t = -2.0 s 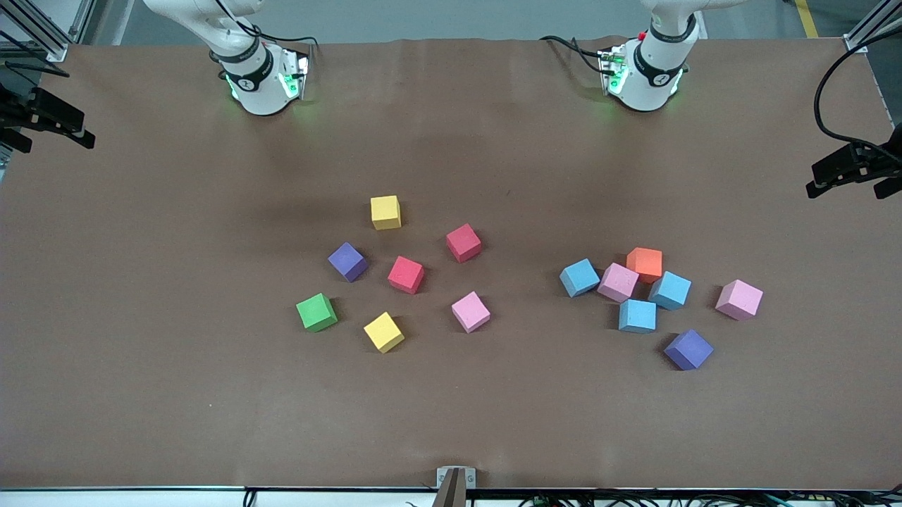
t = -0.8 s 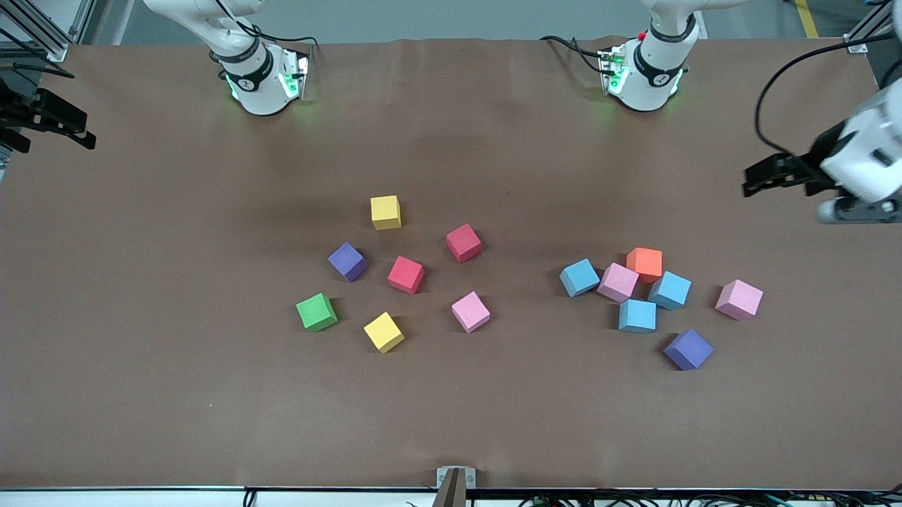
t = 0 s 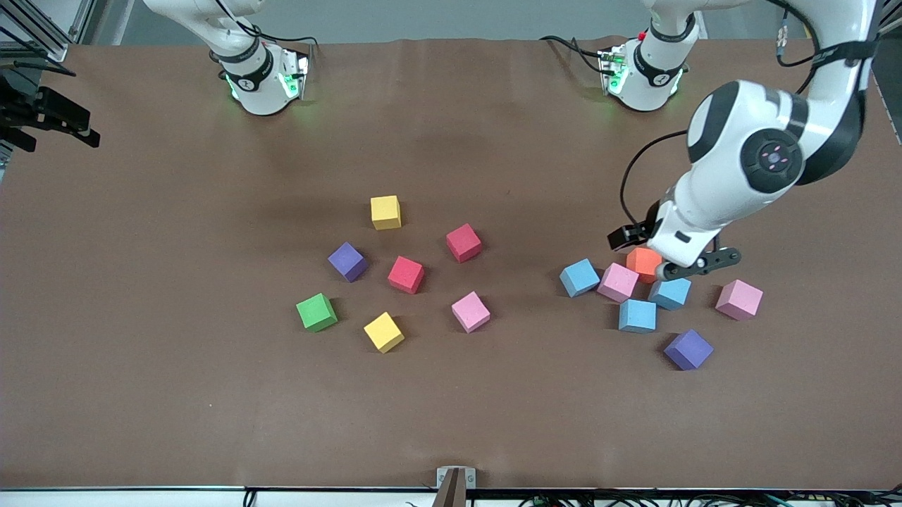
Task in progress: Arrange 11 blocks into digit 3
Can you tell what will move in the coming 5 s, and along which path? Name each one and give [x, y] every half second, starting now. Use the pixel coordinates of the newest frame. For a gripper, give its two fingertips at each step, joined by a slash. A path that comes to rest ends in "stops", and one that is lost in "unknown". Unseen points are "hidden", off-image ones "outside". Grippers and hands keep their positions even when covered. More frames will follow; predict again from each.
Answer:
light blue block: [579, 277] [579, 277] [579, 277] [579, 277] [579, 278] [578, 280] [553, 263] [497, 214] [461, 182] [454, 180] [451, 179]
robot's left gripper: [614, 247]/[656, 236] [572, 260]/[609, 248] [564, 263]/[600, 251] [558, 271]/[593, 260] [558, 278]/[592, 266] [562, 283]/[591, 273] [552, 273]/[574, 267] [476, 208]/[500, 204] [443, 171]/[465, 171] [443, 178]/[464, 178] [439, 176]/[460, 178]
robot's right gripper: [38, 147]/[98, 142] [37, 147]/[96, 143] [35, 147]/[95, 143] [32, 148]/[93, 144] [32, 148]/[92, 144] [32, 147]/[91, 144] [8, 139]/[69, 138] outside/[54, 128] [15, 160]/[74, 160] [48, 174]/[104, 179] [109, 175]/[156, 191]

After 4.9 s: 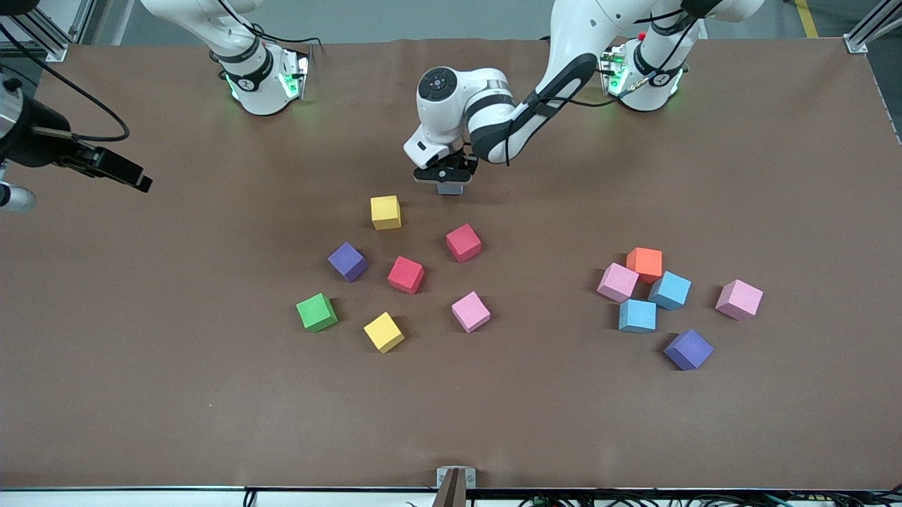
pink block: [617, 283] [617, 283] [617, 283] [617, 283] hidden [617, 283] [617, 283] [615, 283] [606, 282] [564, 258] [527, 224]
robot's left gripper: [439, 176]/[460, 177] [431, 176]/[465, 178] [449, 207]/[486, 210] [521, 261]/[560, 265] [591, 283]/[631, 294] [598, 274]/[635, 290] [604, 272]/[640, 289] [601, 275]/[633, 291] [596, 280]/[618, 286] [556, 260]/[577, 256] [523, 229]/[536, 215]
robot's right gripper: [99, 173]/[148, 186] [162, 179]/[196, 211] [166, 175]/[194, 213] [168, 201]/[183, 246] [202, 213]/[206, 262] [219, 233]/[220, 280] [221, 240]/[219, 288] [220, 258]/[215, 306] [251, 235]/[252, 282] [267, 225]/[270, 272] [282, 212]/[284, 257]

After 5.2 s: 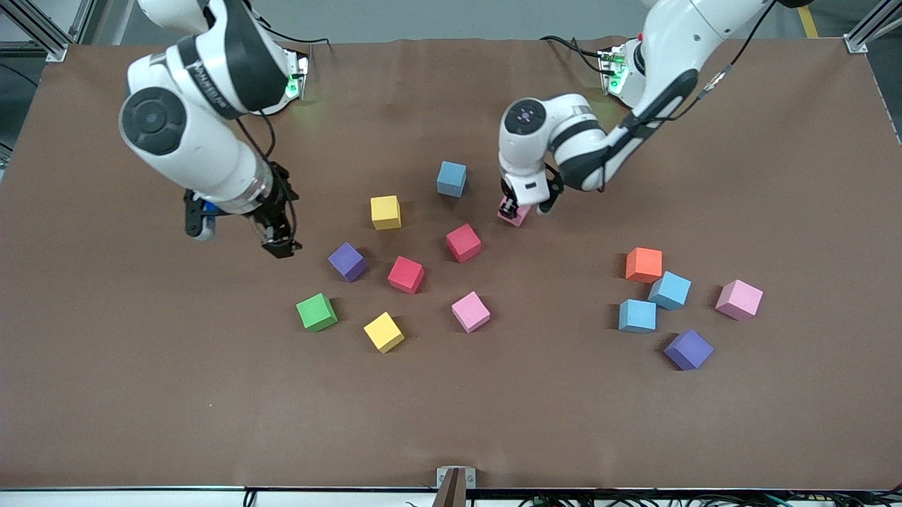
pink block: [514, 210] [494, 188] [486, 196] [482, 194] [476, 187] [475, 181] stops
yellow block: [386, 213] [386, 213] [386, 213] [386, 213] [386, 213] [386, 213] [386, 213] [386, 213] [389, 213] [397, 204] [410, 191]
robot's left gripper: [512, 215]/[522, 198] [494, 193]/[498, 174] [487, 201]/[489, 183] [482, 200]/[484, 181] [477, 192]/[479, 173] [476, 188]/[476, 169] [473, 186]/[473, 167] [472, 191]/[473, 159] [467, 184]/[469, 151] [470, 190]/[473, 156] [492, 243]/[503, 206]
robot's right gripper: [294, 201]/[297, 246] [329, 193]/[334, 235] [361, 186]/[369, 222] [372, 180]/[380, 214] [374, 192]/[381, 225] [374, 195]/[381, 228] [378, 197]/[383, 229] [378, 198]/[383, 229] [380, 204]/[382, 224] [392, 194]/[393, 212] [405, 178]/[406, 196]

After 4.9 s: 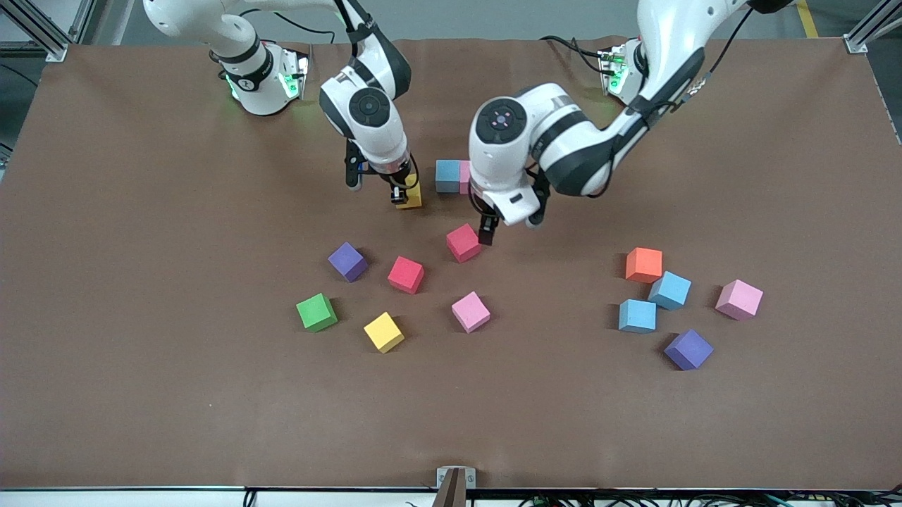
yellow block: [409, 193] [417, 179] stops
robot's left gripper: [487, 238]/[496, 201] [525, 268]/[552, 239] [574, 287]/[612, 271] [618, 303]/[660, 304] [622, 310]/[663, 316] [624, 309]/[663, 315] [618, 311]/[657, 317] [625, 314]/[650, 318] [630, 319]/[655, 322] stops
robot's right gripper: [403, 180]/[404, 199] [414, 168]/[414, 186] stops

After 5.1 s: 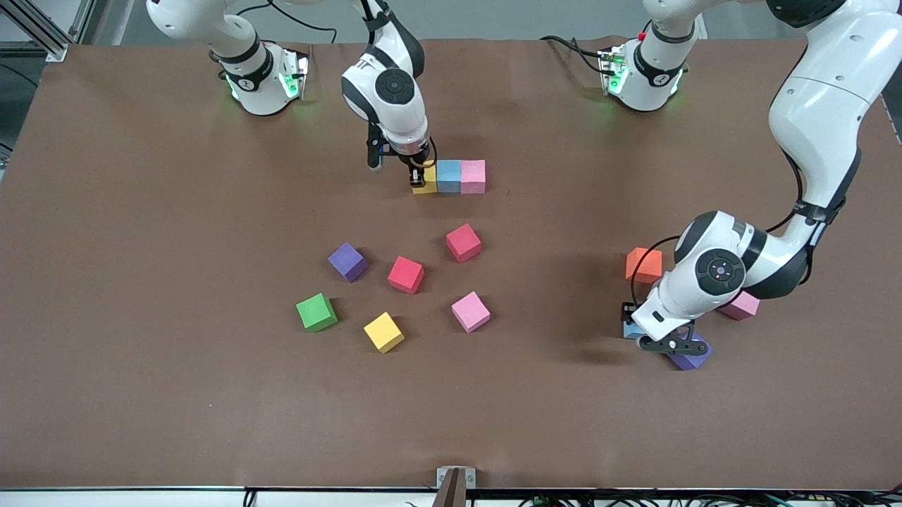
robot's right gripper: [420, 167]/[420, 184] [419, 163]/[419, 187] [419, 159]/[419, 190] [419, 160]/[419, 191] [419, 162]/[420, 193] [420, 163]/[420, 195] [420, 164]/[420, 195] [419, 158]/[420, 189] [422, 153]/[423, 185] [407, 164]/[410, 199] [418, 199]/[427, 236]

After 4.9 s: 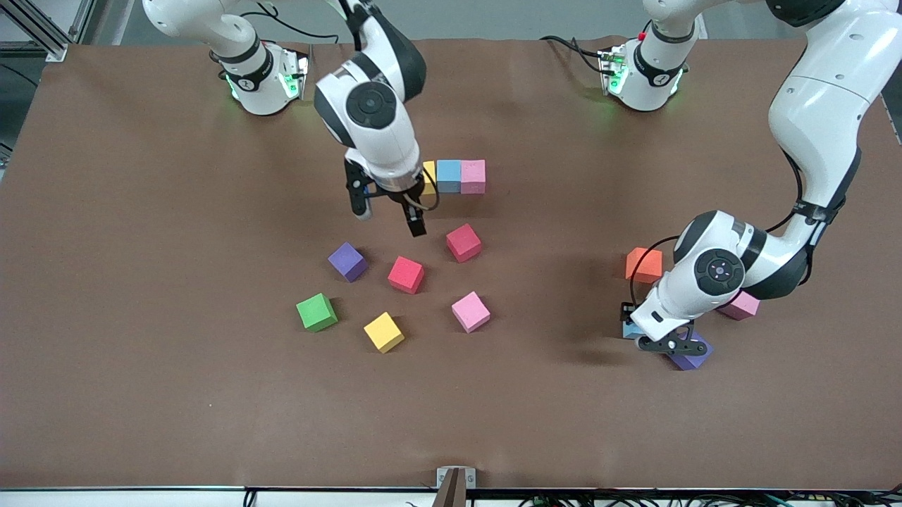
red block: [464, 242] [464, 242] [464, 242] [464, 242] [464, 243] [464, 244] [463, 246] [459, 248] [443, 235] [419, 223] [413, 218]
robot's right gripper: [412, 193]/[420, 230] [442, 218]/[458, 251] [449, 211]/[470, 240] [450, 216]/[471, 245] [452, 228]/[472, 257] [452, 232]/[469, 257] [456, 236]/[470, 255] [456, 241]/[470, 253] [432, 234]/[452, 238] [411, 226]/[432, 228] [407, 220]/[427, 221]

